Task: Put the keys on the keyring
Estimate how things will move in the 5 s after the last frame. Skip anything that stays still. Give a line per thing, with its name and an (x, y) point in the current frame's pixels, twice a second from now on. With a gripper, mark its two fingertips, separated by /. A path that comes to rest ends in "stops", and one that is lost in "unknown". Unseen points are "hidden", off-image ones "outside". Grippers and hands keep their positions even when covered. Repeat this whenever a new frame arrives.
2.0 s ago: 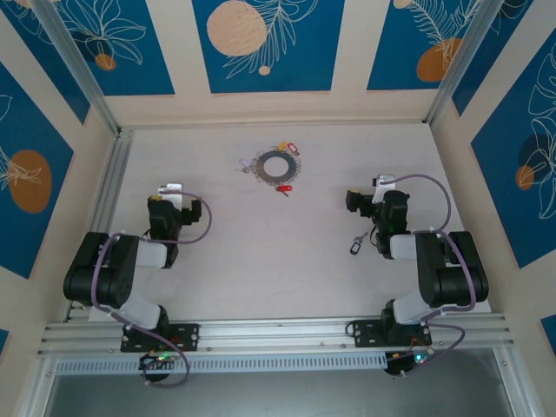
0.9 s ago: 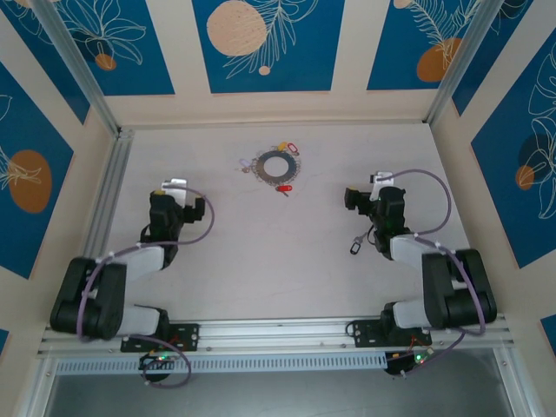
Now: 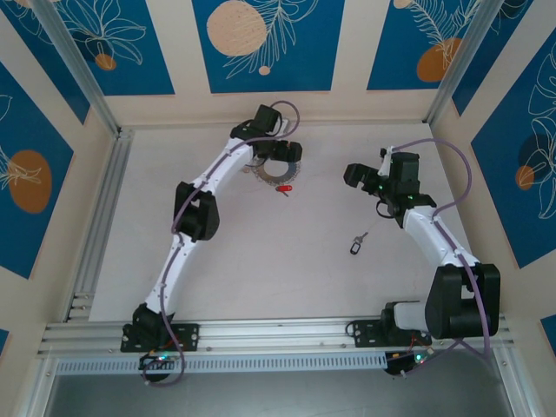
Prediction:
metal keyring disc with tagged keys: (276, 167) (276, 167) (269, 180) (251, 224) (248, 252) (248, 252) (248, 252) (247, 253) (246, 254) (252, 254) (276, 243)
robot's left gripper: (277, 153)/(298, 155) (274, 171)/(294, 172) (268, 181)/(288, 183) (255, 238)/(275, 241) (233, 231)/(253, 231) (229, 235)/(242, 235) (231, 234)/(243, 234) (231, 235)/(244, 235) (230, 235)/(243, 235) (229, 233)/(241, 234) (239, 221)/(248, 227)
robot's right gripper: (350, 171)/(376, 179) (353, 170)/(379, 179) (354, 170)/(380, 179) (336, 191)/(361, 197) (294, 230)/(310, 226) (274, 245)/(282, 242) (273, 248)/(278, 247) (272, 250)/(276, 250) (270, 250)/(274, 250) (273, 241)/(274, 241) (274, 224)/(274, 223)

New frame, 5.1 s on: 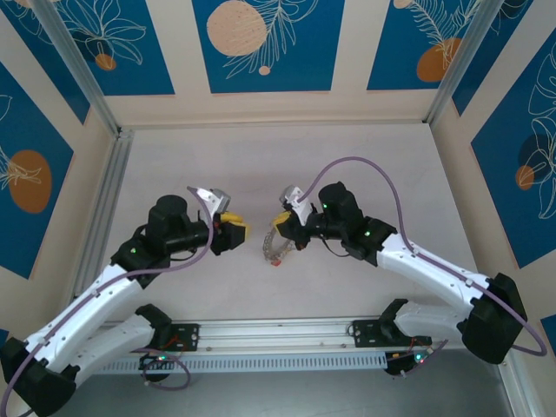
metal keyring disc with tagged keys: (281, 240) (279, 243) (277, 246) (271, 248) (268, 256) (273, 267) (270, 269) (268, 267) (269, 267) (269, 266) (279, 261)
robot's left gripper: (242, 220)/(250, 227) (259, 225)/(263, 233) (266, 229)/(268, 237) (270, 226)/(271, 229) (268, 232)/(268, 232) (264, 242)/(264, 242) (267, 254)/(267, 254) (268, 257)/(268, 257) (268, 258)/(268, 258) (271, 248)/(272, 263) (276, 242)/(278, 251)
robot's right gripper: (274, 224)/(274, 223) (271, 223)/(271, 223) (272, 224)/(272, 224) (272, 225)/(272, 225) (276, 231)/(278, 219) (281, 246)/(284, 232) (278, 257)/(279, 243) (271, 262)/(271, 251) (271, 259)/(271, 251) (276, 248)/(276, 247) (279, 241)/(279, 241)

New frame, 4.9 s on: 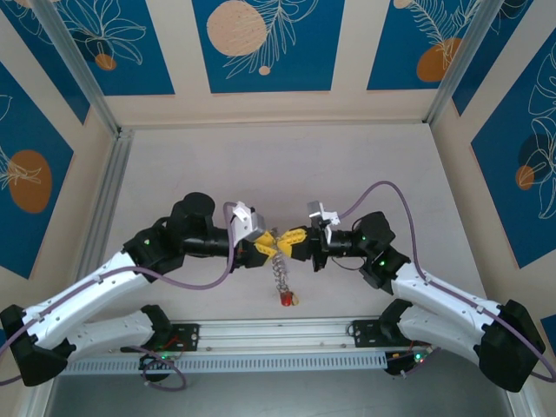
metal keyring disc with tagged keys: (279, 263) (280, 253) (279, 247) (279, 248) (280, 242) (279, 244) (273, 266) (271, 263) (263, 305) stops
robot's left gripper: (275, 244)/(276, 253) (278, 238)/(279, 244) (279, 235)/(279, 239) (278, 232)/(279, 238) (283, 230)/(283, 235) (284, 230)/(284, 230) (277, 235)/(277, 235) (273, 233)/(273, 233) (264, 219)/(264, 219) (231, 221)/(237, 223) (237, 217)/(244, 220)
robot's right gripper: (278, 243)/(278, 243) (281, 238)/(281, 238) (282, 236)/(282, 236) (283, 237)/(283, 236) (284, 235)/(284, 234) (286, 233)/(286, 233) (280, 243)/(281, 239) (278, 248)/(278, 244) (284, 234)/(286, 230) (287, 275)/(297, 270) (294, 305)/(303, 302)

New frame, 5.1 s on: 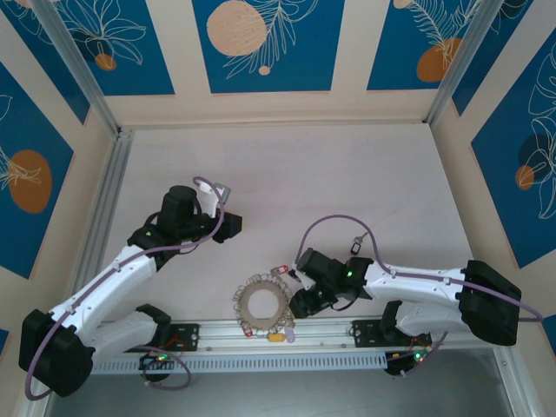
metal keyring disc with tagged keys: (263, 305) (263, 305) (263, 305) (263, 305) (263, 305) (263, 305) (263, 305) (263, 305) (265, 302) (268, 289) (271, 255)
robot's left gripper: (238, 217)/(244, 219) (238, 217)/(245, 219) (235, 217)/(241, 220) (233, 217)/(239, 219) (232, 216)/(238, 218) (230, 215)/(236, 217) (229, 214)/(234, 216) (227, 214)/(233, 215) (226, 213)/(232, 215) (227, 213)/(231, 215) (239, 215)/(241, 219)
robot's right gripper: (294, 311)/(302, 307) (284, 301)/(291, 295) (286, 306)/(291, 299) (286, 305)/(290, 300) (286, 306)/(290, 301) (287, 306)/(289, 303) (287, 305)/(289, 302) (290, 306)/(293, 303) (290, 303)/(291, 303) (284, 272)/(284, 272) (278, 239)/(278, 238)

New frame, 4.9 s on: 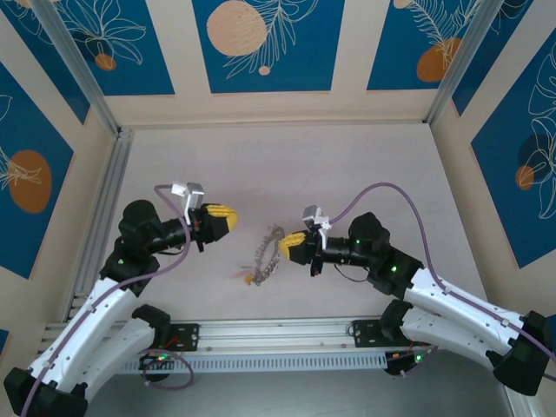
metal keyring disc with tagged keys: (268, 256) (282, 248) (275, 253) (255, 260) (260, 239) (265, 250) (269, 262) stops
robot's left gripper: (235, 212)/(237, 215) (259, 229)/(260, 238) (264, 229)/(265, 237) (256, 228)/(257, 232) (262, 225)/(262, 228) (256, 227)/(256, 231) (256, 233)/(256, 240) (256, 233)/(256, 243) (259, 238)/(259, 238) (259, 241)/(259, 241) (266, 238)/(266, 238)
robot's right gripper: (280, 245)/(280, 245) (272, 229)/(272, 229) (270, 231)/(270, 230) (262, 241)/(262, 240) (265, 230)/(265, 229) (270, 227)/(270, 227) (265, 230)/(265, 230) (260, 236)/(260, 235) (260, 237)/(260, 236) (266, 240)/(267, 227) (276, 242)/(277, 228)

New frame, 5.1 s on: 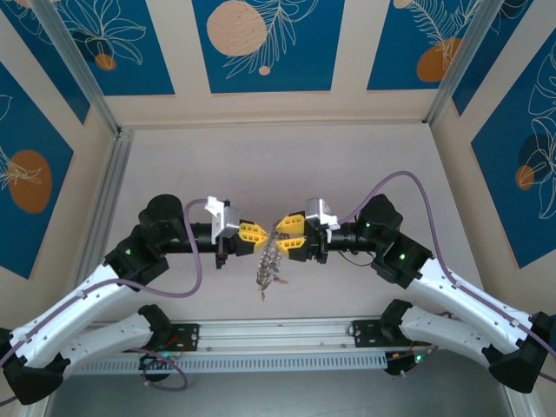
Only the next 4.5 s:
metal keyring disc with tagged keys: (270, 259) (275, 253) (273, 253) (271, 253) (265, 262) (253, 282) (250, 287) (263, 258) (273, 232) (268, 235)
robot's left gripper: (267, 237)/(267, 237) (270, 237)/(270, 237) (269, 236)/(269, 237) (264, 239)/(264, 239) (260, 239)/(260, 239) (251, 263)/(251, 263) (257, 267)/(257, 267) (264, 246)/(264, 246) (259, 222)/(259, 222) (260, 218)/(260, 218)
robot's right gripper: (276, 243)/(276, 229) (273, 239)/(273, 232) (272, 238)/(272, 237) (267, 241)/(267, 241) (284, 238)/(293, 220) (333, 223)/(350, 229) (334, 223)/(350, 231) (355, 227)/(371, 237) (359, 237)/(372, 245) (347, 235)/(358, 241)

